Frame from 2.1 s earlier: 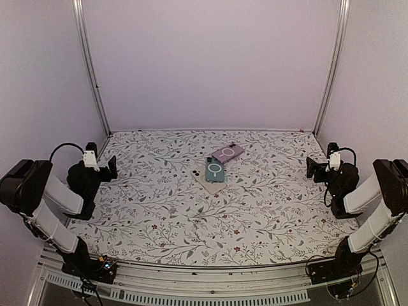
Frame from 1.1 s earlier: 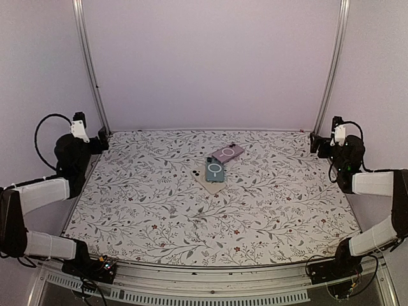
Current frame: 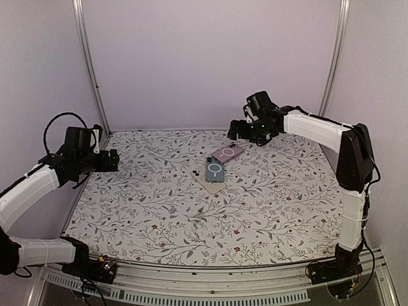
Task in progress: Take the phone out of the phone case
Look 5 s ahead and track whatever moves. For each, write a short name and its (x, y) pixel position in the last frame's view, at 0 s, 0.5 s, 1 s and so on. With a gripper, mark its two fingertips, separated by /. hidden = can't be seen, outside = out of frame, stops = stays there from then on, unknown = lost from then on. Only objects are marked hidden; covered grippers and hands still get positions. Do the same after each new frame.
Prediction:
teal phone in clear case: (215, 170) (215, 170) (215, 170) (215, 170) (216, 173) (224, 189) (229, 196) (212, 188) (206, 191) (199, 195) (194, 196)
robot's left gripper: (95, 159)/(119, 158) (92, 158)/(116, 158) (92, 158)/(115, 157) (92, 157)/(116, 157) (92, 157)/(115, 157) (91, 157)/(115, 157) (94, 155)/(117, 156) (132, 154)/(147, 154) (168, 165)/(174, 162) (179, 176)/(183, 174) (182, 180)/(184, 179)
robot's right gripper: (230, 135)/(251, 139) (209, 164)/(232, 163) (206, 174)/(228, 172) (204, 176)/(225, 173) (205, 177)/(223, 175) (216, 197)/(235, 192) (226, 215)/(243, 207) (210, 198)/(225, 187) (206, 213)/(214, 191) (203, 213)/(211, 189) (203, 213)/(210, 188)

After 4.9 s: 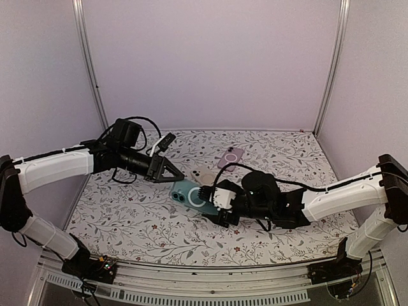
teal phone in clear case: (194, 197) (194, 194) (194, 191) (195, 187) (196, 182) (201, 194) (207, 200) (209, 203) (208, 204) (206, 206) (203, 207)
robot's left gripper: (181, 179)/(183, 178) (183, 182)/(184, 181) (184, 179)/(185, 179) (181, 172)/(182, 172) (181, 168)/(182, 169) (186, 179)/(186, 179) (193, 189)/(193, 189) (194, 189)/(194, 189) (194, 190)/(194, 190) (192, 193)/(193, 193) (190, 195)/(191, 195)
robot's right gripper: (203, 213)/(210, 189) (203, 212)/(210, 187) (203, 200)/(220, 174) (220, 172)/(235, 156) (236, 174)/(245, 166) (233, 192)/(236, 188) (233, 194)/(235, 194) (232, 197)/(233, 197) (232, 198)/(233, 198) (228, 200)/(230, 199) (227, 204)/(227, 204)

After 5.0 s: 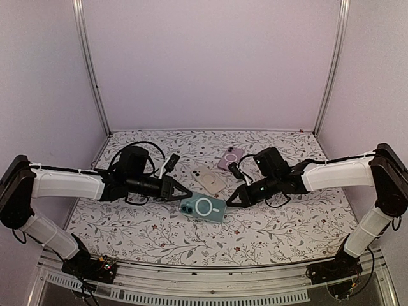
teal phone in clear case: (203, 207) (203, 198) (212, 191) (213, 192) (218, 197) (219, 198) (220, 195) (222, 195) (225, 179) (230, 170) (230, 168)
robot's left gripper: (190, 195)/(191, 195) (191, 185)/(192, 185) (197, 186)/(197, 189) (199, 191)/(199, 194) (202, 205)/(202, 207) (205, 206)/(204, 208) (207, 205)/(207, 207) (211, 202)/(202, 227) (199, 181)/(198, 222) (174, 139)/(188, 169) (184, 152)/(183, 162)
robot's right gripper: (227, 204)/(227, 204) (225, 196)/(236, 191) (254, 161)/(267, 164) (256, 181)/(261, 199) (245, 184)/(247, 205) (241, 185)/(243, 200) (241, 190)/(242, 194) (241, 191)/(241, 193) (246, 175)/(246, 176) (252, 165)/(253, 165) (256, 164)/(255, 162)

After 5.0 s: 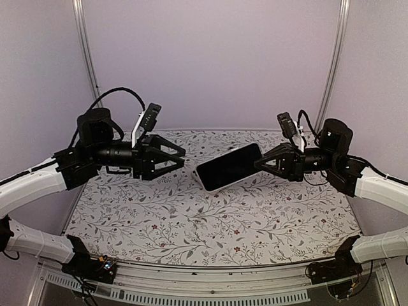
robot's left gripper: (184, 152)/(183, 163) (192, 163)/(188, 169) (198, 170)/(192, 178) (200, 173)/(196, 179) (204, 174)/(201, 179) (204, 175)/(202, 178) (202, 172)/(197, 178) (202, 174)/(198, 178) stops

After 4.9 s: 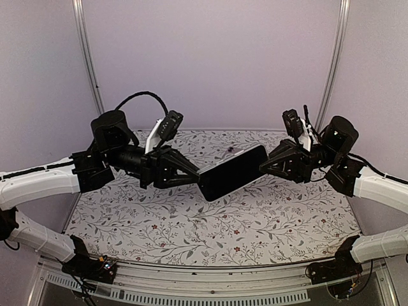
teal phone in clear case: (233, 173) (234, 176) (234, 181) (235, 182) (233, 180) (231, 179) (229, 182) (229, 183) (229, 192) (228, 200) (228, 202)
robot's left gripper: (201, 176)/(199, 179) (201, 179)/(198, 183) (202, 187)/(198, 191) (203, 189)/(198, 193) (206, 172)/(182, 194) (198, 139)/(199, 154) (231, 161)/(234, 169) (235, 169)/(235, 171) (234, 181)/(234, 182) (236, 187)/(236, 189) (236, 189)/(236, 191)
robot's right gripper: (260, 167)/(258, 166) (260, 169)/(258, 167) (261, 172)/(259, 170) (263, 173)/(261, 171) (262, 172)/(260, 170) (257, 175)/(256, 173) (255, 177)/(254, 175) (254, 178)/(253, 176) (257, 178)/(251, 164) (252, 187)/(247, 179) (248, 191)/(246, 187)

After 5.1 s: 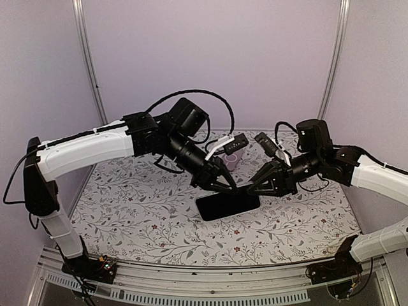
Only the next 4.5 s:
teal phone in clear case: (228, 202) (226, 205) (227, 201) (229, 177) (226, 155) (222, 142) (217, 145) stops
robot's left gripper: (236, 190)/(236, 191) (235, 192)/(235, 194) (234, 185)/(236, 196) (187, 143)/(199, 164) (169, 144)/(168, 159) (170, 150)/(161, 163) (186, 156)/(181, 165) (188, 153)/(185, 159) stops
robot's right gripper: (248, 192)/(246, 188) (247, 195)/(246, 193) (245, 194)/(245, 192) (249, 173)/(249, 172) (256, 142)/(255, 141) (252, 142)/(251, 141) (246, 144)/(245, 143) stops

